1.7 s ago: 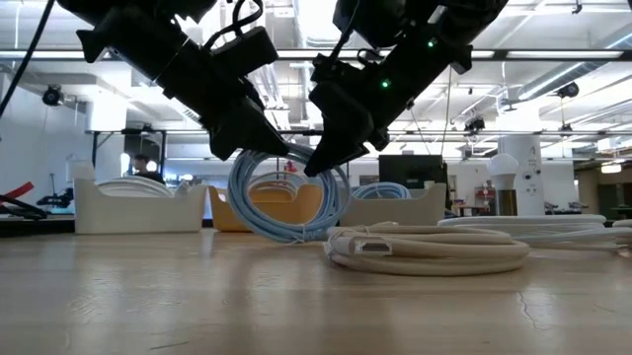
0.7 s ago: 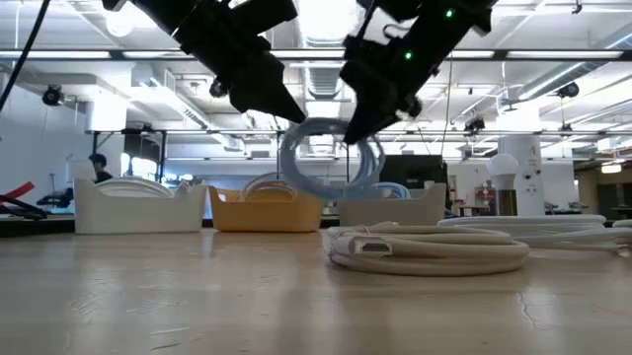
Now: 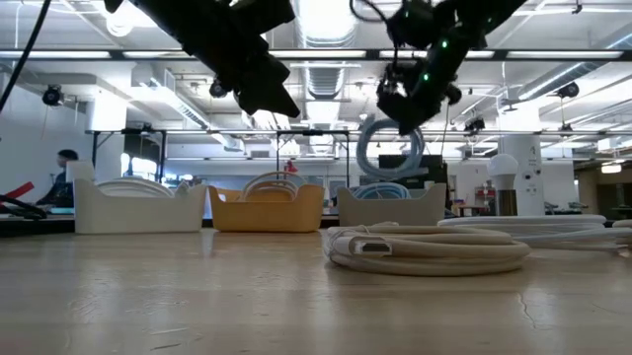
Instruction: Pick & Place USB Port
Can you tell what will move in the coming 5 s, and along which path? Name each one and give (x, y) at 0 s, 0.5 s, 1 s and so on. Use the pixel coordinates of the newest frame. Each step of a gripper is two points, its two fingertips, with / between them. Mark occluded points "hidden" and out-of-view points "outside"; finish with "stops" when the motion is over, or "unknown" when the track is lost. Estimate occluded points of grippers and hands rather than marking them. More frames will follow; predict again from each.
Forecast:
blue coiled cable: (390, 149) (389, 184) (388, 199) stops
pale blue coiled cable: hidden hidden hidden hidden hidden hidden hidden hidden (607, 120) (499, 118) (393, 127)
robot's left gripper: (289, 106)/(295, 113) (288, 107)/(294, 114) (288, 108)/(294, 115) (288, 109)/(295, 115) (292, 115)/(297, 121) (290, 121)/(295, 126) stops
robot's right gripper: (400, 136)/(402, 136) (400, 188)/(402, 187) (396, 188)/(403, 184) (388, 146)/(396, 143) (412, 116)/(416, 119) outside outside outside outside (458, 99)/(458, 99) (417, 110)/(417, 110)

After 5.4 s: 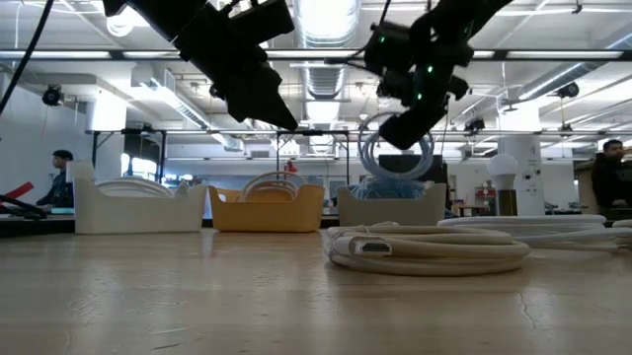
pale blue coiled cable: (396, 149) (394, 180) (395, 188) stops
thick beige coiled cable: (427, 250) (427, 250) (427, 250) (427, 250) (427, 250) (411, 234) (386, 207) (361, 180) (301, 144) (276, 125) (285, 142)
robot's left gripper: (289, 120)/(293, 126) (288, 120)/(293, 127) (288, 121)/(292, 127) (282, 105)/(287, 111) (232, 95)/(237, 97) (218, 105)/(223, 104) (217, 106)/(222, 105) (217, 107)/(221, 106) (217, 106)/(222, 106) (220, 101)/(224, 101) (220, 101)/(224, 101)
robot's right gripper: (416, 138)/(416, 138) (412, 173)/(413, 173) (409, 173)/(414, 167) (388, 137)/(395, 131) (377, 152)/(379, 153) (414, 226)/(413, 228) (419, 262)/(418, 259) (371, 192)/(371, 192) (315, 132)/(317, 131) (299, 118)/(302, 118) (311, 141)/(314, 141)

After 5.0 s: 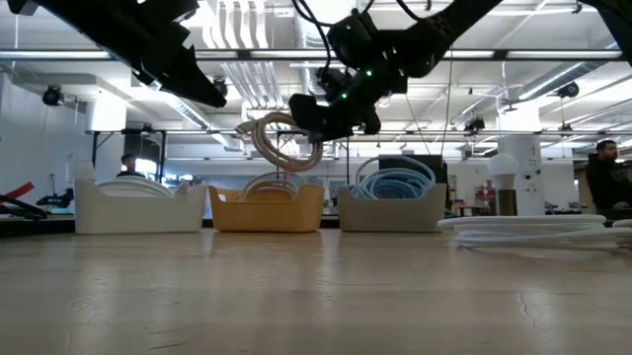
thick beige coiled cable: (285, 142) (275, 167) (269, 186) (270, 192) stops
white coiled cable: (527, 227) (527, 227) (527, 227) (527, 227) (527, 227) (527, 227) (527, 227) (528, 227) (527, 227) (485, 228) (449, 223)
off-white coiled cable: (541, 241) (541, 241) (541, 241) (541, 241) (541, 241) (541, 241) (541, 241) (541, 241) (541, 242) (496, 241) (460, 241)
robot's left gripper: (220, 101)/(224, 101) (227, 98)/(227, 97) (233, 86)/(230, 82) (230, 93)/(227, 89) (230, 93)/(227, 89) (231, 92)/(227, 88) (231, 92)/(228, 88) (231, 91)/(228, 86) (231, 91)/(229, 86) (231, 91)/(229, 86) (246, 65)/(239, 58)
robot's right gripper: (311, 141)/(314, 141) (301, 175)/(304, 175) (294, 186)/(300, 186) (291, 174)/(302, 173) (310, 141)/(319, 140) (370, 131)/(376, 134) (462, 174)/(470, 178) (478, 223)/(487, 227) (487, 233)/(492, 235) (465, 225)/(465, 225) (392, 170)/(392, 170)

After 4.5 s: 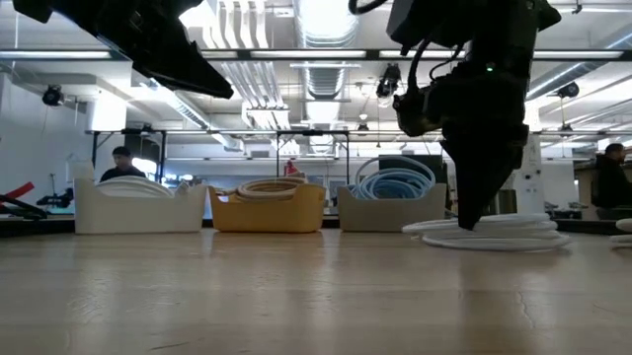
white coiled cable: (485, 228) (449, 223) (413, 218) (391, 215) (388, 215) (386, 220) (354, 206) (301, 178) (248, 150) (201, 110) (150, 116)
off-white coiled cable: (496, 241) (460, 241) (424, 241) (402, 241) (398, 240) (395, 241) (367, 229) (321, 208) (275, 187) (256, 185) (255, 189)
robot's left gripper: (231, 91)/(229, 86) (246, 65)/(239, 58) (306, 119)/(299, 117) (355, 152)/(340, 154) (350, 174)/(338, 178) (363, 241)/(354, 256) (364, 246)/(361, 250) (339, 245)/(338, 246) (254, 164)/(253, 165) (220, 78)/(219, 77) (161, 99)/(161, 99)
robot's right gripper: (465, 225)/(465, 225) (392, 170)/(392, 170) (383, 184)/(383, 184) (382, 185)/(382, 185) (376, 184)/(376, 184) (370, 182)/(370, 183) (370, 182)/(370, 182) (371, 182)/(373, 184) stops

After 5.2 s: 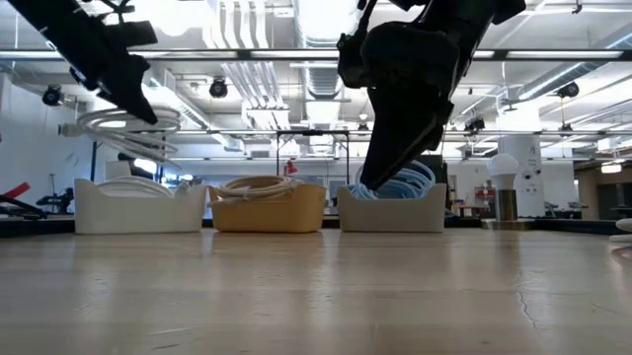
white coiled cable: (128, 132) (126, 153) (141, 181) stops
loosely coiled beige cable: (626, 236) (626, 236) (626, 236) (626, 236) (626, 236) (626, 236) (628, 239) hidden hidden hidden (594, 210)
robot's left gripper: (155, 118)/(155, 118) (158, 132)/(159, 132) (167, 158)/(171, 157) (175, 138)/(183, 136) (182, 122)/(189, 122) (179, 131)/(185, 130) stops
robot's right gripper: (367, 182)/(370, 186) (361, 179)/(363, 182) (354, 176)/(358, 181) (375, 169)/(380, 175) (528, 178)/(532, 175) (619, 188)/(628, 186) outside outside outside outside outside

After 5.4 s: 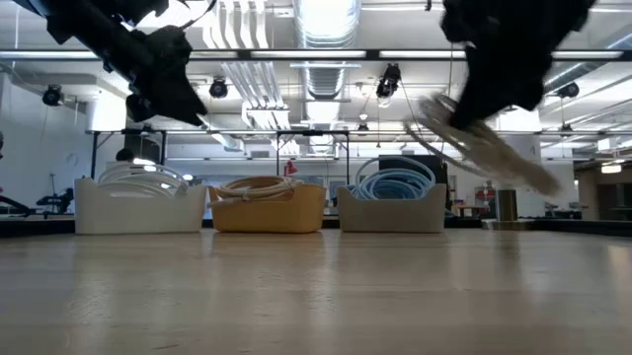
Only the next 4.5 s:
loosely coiled beige cable: (481, 147) (390, 130) (299, 112) (286, 159) (279, 170) (282, 178) stops
robot's left gripper: (199, 123)/(204, 114) (238, 111)/(241, 97) (233, 77)/(234, 63) (218, 75)/(218, 62) (218, 80)/(218, 67) (218, 80)/(218, 67) (218, 80)/(218, 67) (218, 80)/(218, 67) (214, 67)/(213, 53) (191, 37)/(186, 25)
robot's right gripper: (454, 134)/(454, 135) (334, 123)/(335, 123) (277, 109)/(278, 109) (262, 159)/(263, 158) (256, 169)/(258, 169) (262, 174)/(263, 174) (261, 176)/(267, 174) (258, 162)/(271, 160) (275, 117)/(287, 117) (337, 47)/(344, 52)

